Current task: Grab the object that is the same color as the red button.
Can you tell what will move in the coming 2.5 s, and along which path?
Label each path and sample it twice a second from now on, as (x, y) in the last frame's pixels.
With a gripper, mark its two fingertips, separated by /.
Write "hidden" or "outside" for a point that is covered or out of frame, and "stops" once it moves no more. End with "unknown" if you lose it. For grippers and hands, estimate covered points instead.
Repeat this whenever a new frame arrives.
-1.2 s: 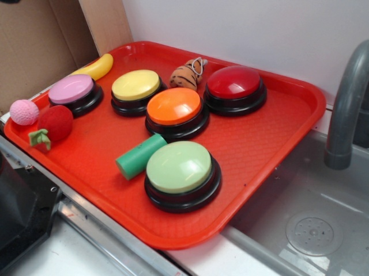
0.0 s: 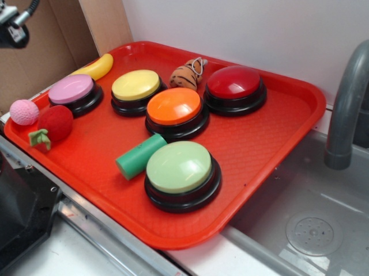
red plush strawberry: (52, 126) (53, 126) (56, 128) (58, 129) (59, 111) (60, 67)
robot's right gripper: outside/(18, 48) outside/(36, 95) (30, 127)/(66, 125) (45, 134)/(69, 132) (48, 124)/(68, 123) (49, 69)/(69, 70)

